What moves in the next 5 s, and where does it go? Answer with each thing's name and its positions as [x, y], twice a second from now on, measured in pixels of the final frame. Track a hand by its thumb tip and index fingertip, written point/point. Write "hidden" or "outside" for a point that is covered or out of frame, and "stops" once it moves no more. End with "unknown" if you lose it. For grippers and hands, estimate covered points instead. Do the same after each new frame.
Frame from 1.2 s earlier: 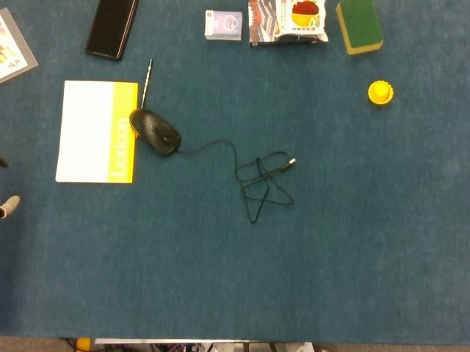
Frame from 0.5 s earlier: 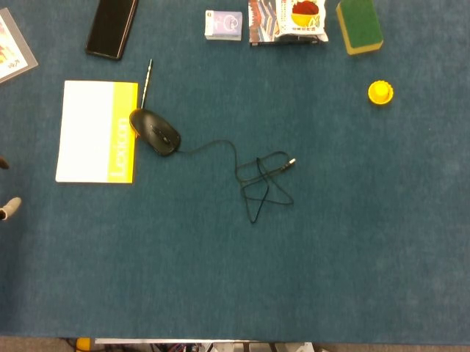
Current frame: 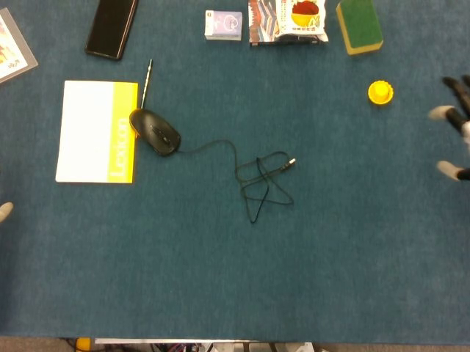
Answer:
black mouse cable with USB plug: [254, 176] [254, 176] [254, 176] [254, 176] [254, 176] [254, 176] [254, 175] [254, 175] [249, 175] [240, 181] [244, 191]
left robot hand: [10, 205]/[0, 171] [1, 210]/[0, 175] outside outside outside outside outside outside outside outside [10, 194]/[0, 158]
right robot hand: [440, 166]/[432, 115] [358, 153]/[337, 112] [320, 162]/[297, 131] [302, 172]/[278, 144] [294, 173]/[273, 150] [288, 169]/[278, 156] [287, 166]/[282, 158] [289, 166]/[285, 158] [283, 165]/[280, 158] [274, 173]/[272, 166] [289, 183]/[286, 175]

